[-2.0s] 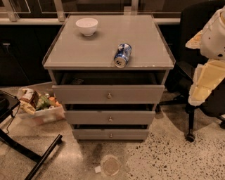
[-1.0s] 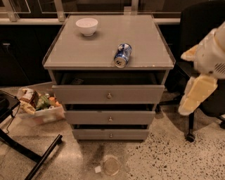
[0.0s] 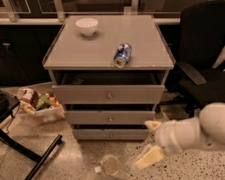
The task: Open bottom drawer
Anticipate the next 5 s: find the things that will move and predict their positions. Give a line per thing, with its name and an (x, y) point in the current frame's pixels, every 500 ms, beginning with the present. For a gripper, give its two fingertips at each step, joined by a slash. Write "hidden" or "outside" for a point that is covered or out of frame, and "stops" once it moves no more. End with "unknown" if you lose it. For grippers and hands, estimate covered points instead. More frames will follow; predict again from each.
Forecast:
robot gripper: (145, 123)/(136, 167) (137, 128)/(122, 165) (134, 130)/(117, 163) (133, 131)/(116, 160) (133, 131)/(115, 157) (133, 129)/(115, 152) (128, 131)/(111, 152) (127, 134)/(110, 153) (126, 134)/(109, 150) (123, 132)/(109, 143) (119, 129)/(112, 134)

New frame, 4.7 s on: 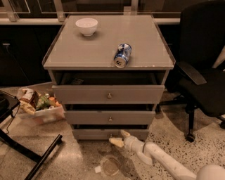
robot gripper: (121, 131)/(109, 140) (118, 128)/(114, 132) (116, 126)/(115, 128) (116, 125)/(115, 127) (117, 124)/(116, 127) (119, 125)/(119, 128) (121, 126)/(121, 130) (123, 126)/(122, 131) (123, 127)/(123, 131) (126, 129)/(126, 133) (129, 131)/(129, 136)

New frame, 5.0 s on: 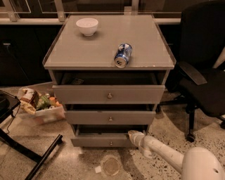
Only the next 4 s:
gray wooden drawer with knob: (111, 137) (110, 138) (110, 140) (110, 140) (110, 141) (110, 142) (110, 144) (110, 148) (110, 151)
robot gripper: (129, 131)/(129, 136) (128, 133)/(128, 138) (128, 137)/(129, 142) (127, 137)/(127, 142) (129, 137)/(126, 143) (130, 139)/(127, 145) (134, 138)/(127, 149) (137, 137)/(127, 155) (139, 139)/(129, 162)

